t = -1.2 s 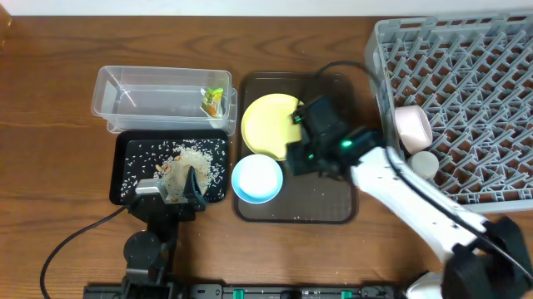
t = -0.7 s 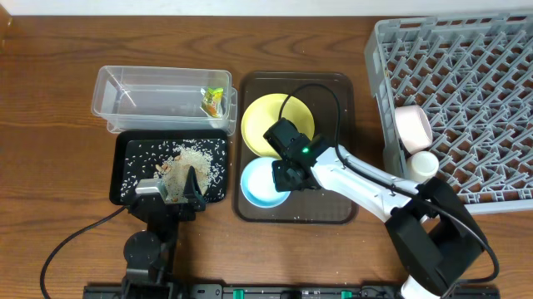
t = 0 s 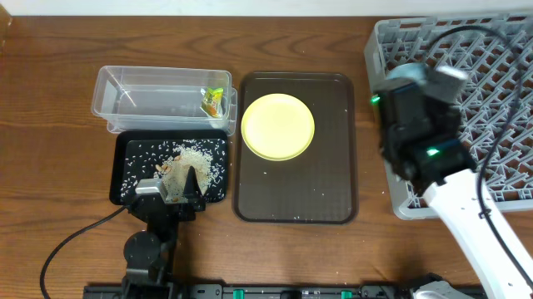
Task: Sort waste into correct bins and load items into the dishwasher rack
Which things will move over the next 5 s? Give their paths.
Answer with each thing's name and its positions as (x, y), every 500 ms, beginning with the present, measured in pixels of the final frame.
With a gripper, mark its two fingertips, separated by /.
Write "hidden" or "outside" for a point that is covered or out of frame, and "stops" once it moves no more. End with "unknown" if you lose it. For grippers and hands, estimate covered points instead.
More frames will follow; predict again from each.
light blue bowl: (408, 80) (429, 98) (451, 116) (449, 126) (444, 132) (442, 134) (442, 134) (442, 134) (442, 134) hidden (442, 134)
yellow plate: (277, 127) (277, 127) (277, 127) (277, 127) (277, 127) (290, 128) (353, 94) (515, 60) (507, 99) (485, 107) (484, 107)
robot's right gripper: (448, 102)/(448, 102) (514, 110)/(514, 110) (470, 109)/(480, 108) (381, 101)/(409, 98) (298, 138)/(318, 141) (316, 149)/(319, 150) (396, 92)/(396, 92) outside (526, 94)/(526, 94) (460, 88)/(485, 79) (353, 110)/(397, 95)

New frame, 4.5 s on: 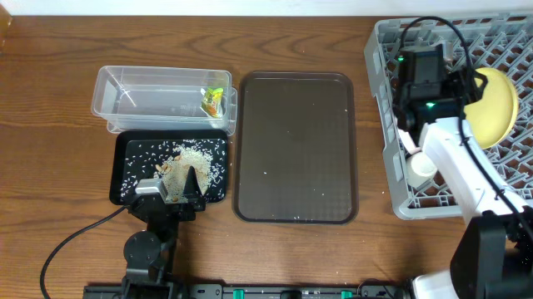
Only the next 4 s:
robot's right gripper: (457, 88)/(483, 79) (339, 116)/(387, 98) (297, 161)/(335, 135) (381, 177)/(433, 152) (373, 186)/(420, 168) (365, 180)/(409, 165) stops

